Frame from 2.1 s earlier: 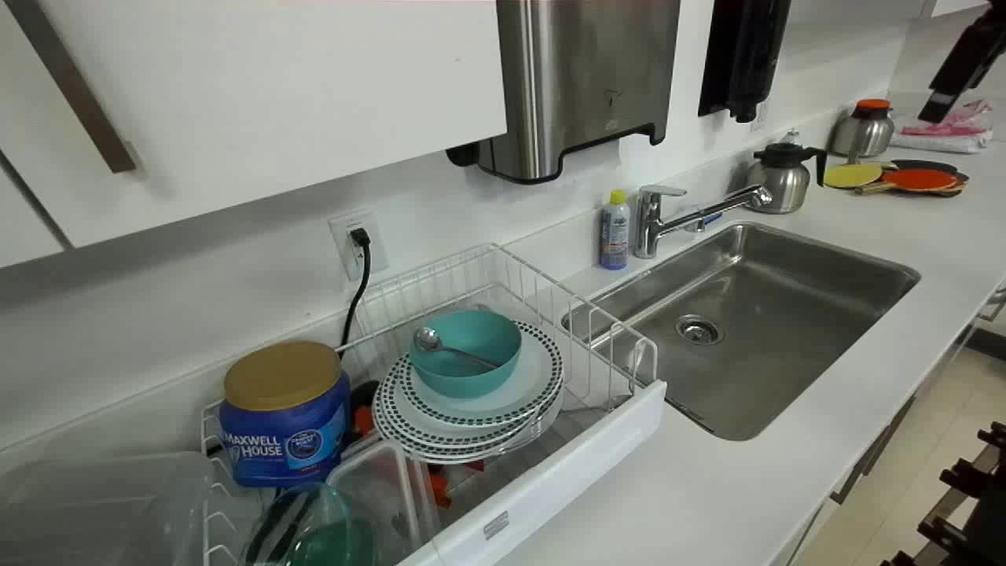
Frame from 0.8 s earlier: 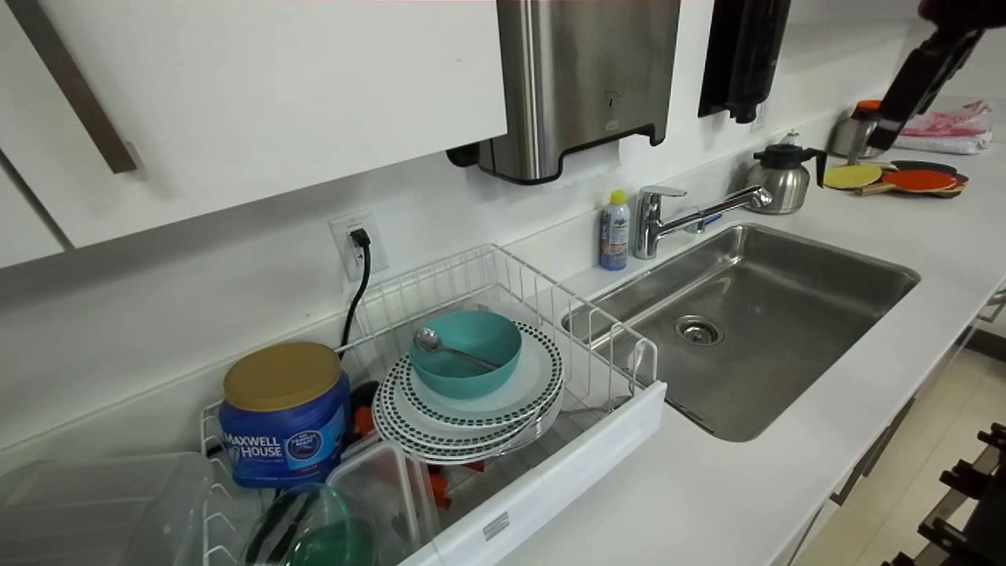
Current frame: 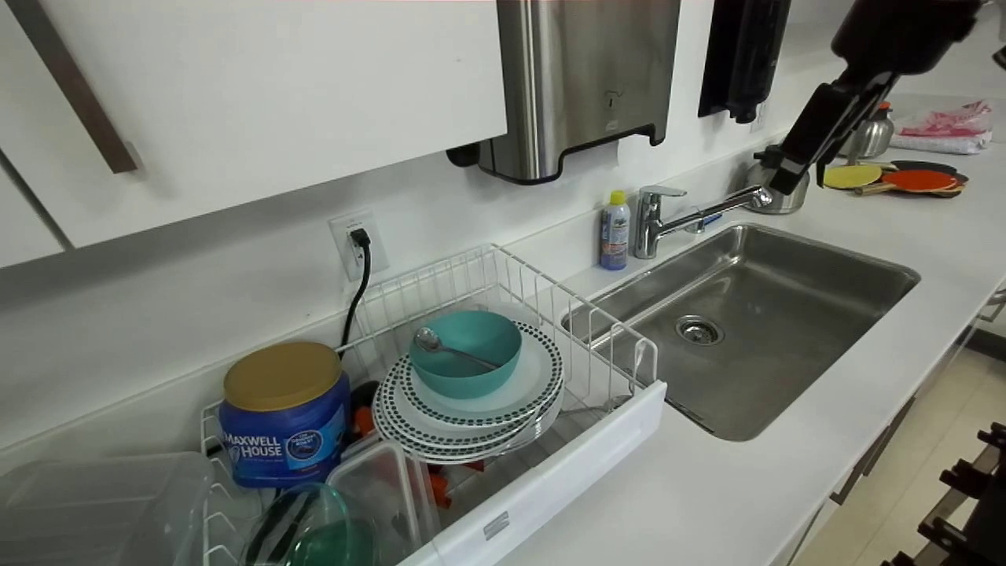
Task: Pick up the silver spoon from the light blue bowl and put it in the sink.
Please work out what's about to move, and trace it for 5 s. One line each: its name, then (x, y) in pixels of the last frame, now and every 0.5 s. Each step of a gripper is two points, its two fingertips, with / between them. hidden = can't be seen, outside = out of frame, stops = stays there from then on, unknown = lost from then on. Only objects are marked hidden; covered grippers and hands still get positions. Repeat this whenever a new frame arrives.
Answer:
gripper: (815, 158)/(780, 186) (747, 149)/(713, 174) (627, 194)/(596, 222) (577, 242)/(549, 276) (571, 241)/(543, 275) (532, 234)/(506, 272) (490, 270)/(460, 307) (467, 291)/(437, 330) (460, 316)/(431, 358) (465, 311)/(436, 351) (470, 316)/(445, 355)

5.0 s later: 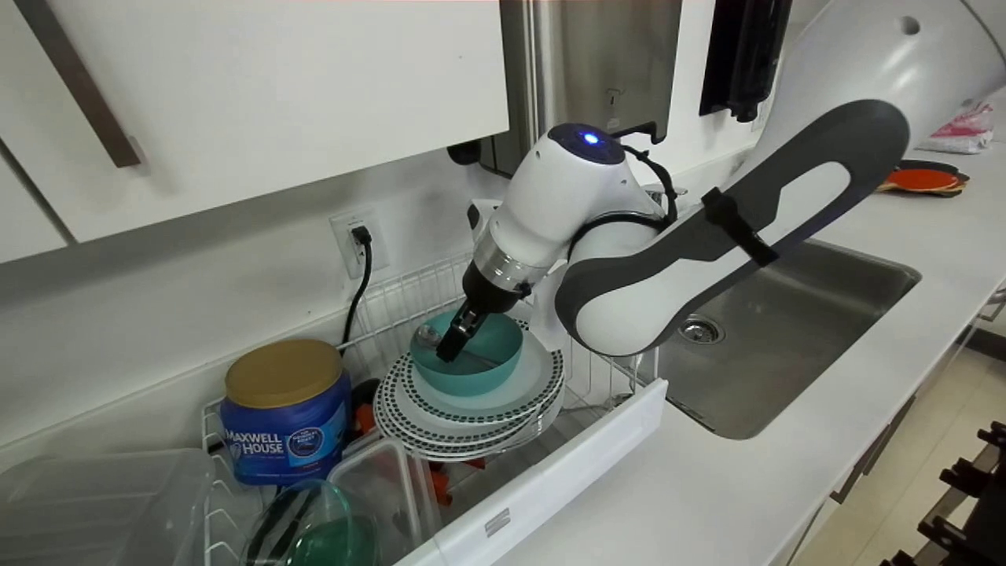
silver spoon: (454, 349) (454, 349) (454, 349) (455, 350) (456, 339) (460, 325) (467, 313) (472, 294) (484, 265) (545, 225) (633, 206)
gripper: (470, 316)/(445, 355) (465, 326)/(445, 357) (464, 332)/(445, 362) (461, 347)/(451, 363) (455, 345)/(453, 348) (457, 316)/(455, 319) (464, 311)/(461, 313) (471, 294)/(468, 296) (477, 266)/(473, 267) (542, 222)/(538, 223) (629, 206)/(626, 207)

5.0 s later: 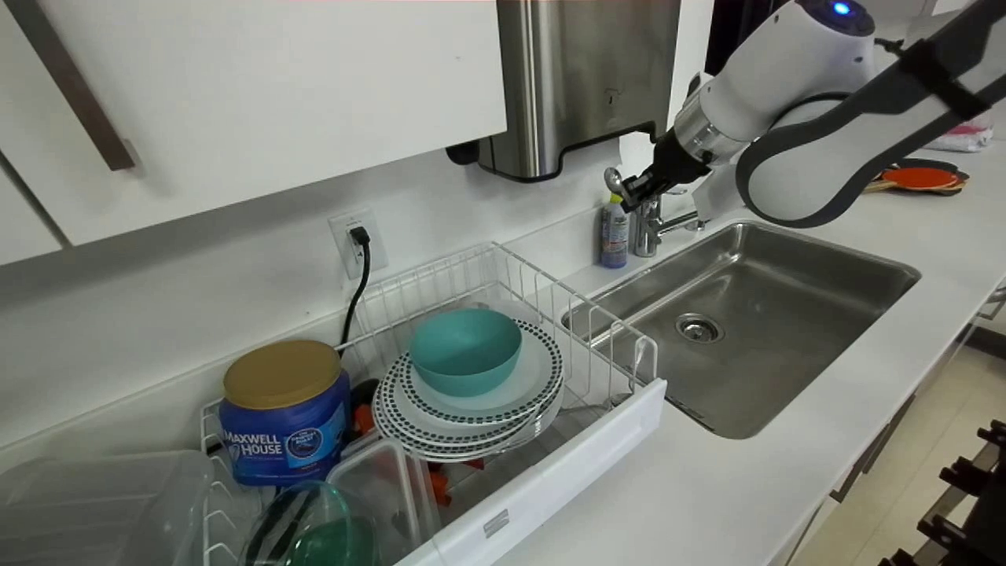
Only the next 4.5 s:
silver spoon: (633, 206) (669, 232) (674, 237) (699, 253) (706, 275) (699, 308) (687, 333) (677, 351) (670, 363) (670, 373)
gripper: (629, 206)/(626, 207) (665, 232)/(661, 234) (670, 237)/(666, 240) (697, 252)/(693, 253) (710, 275)/(707, 277) (705, 309)/(701, 310) (697, 333)/(694, 333) (688, 353)/(685, 353) (679, 363)/(675, 363) (686, 349)/(661, 349)

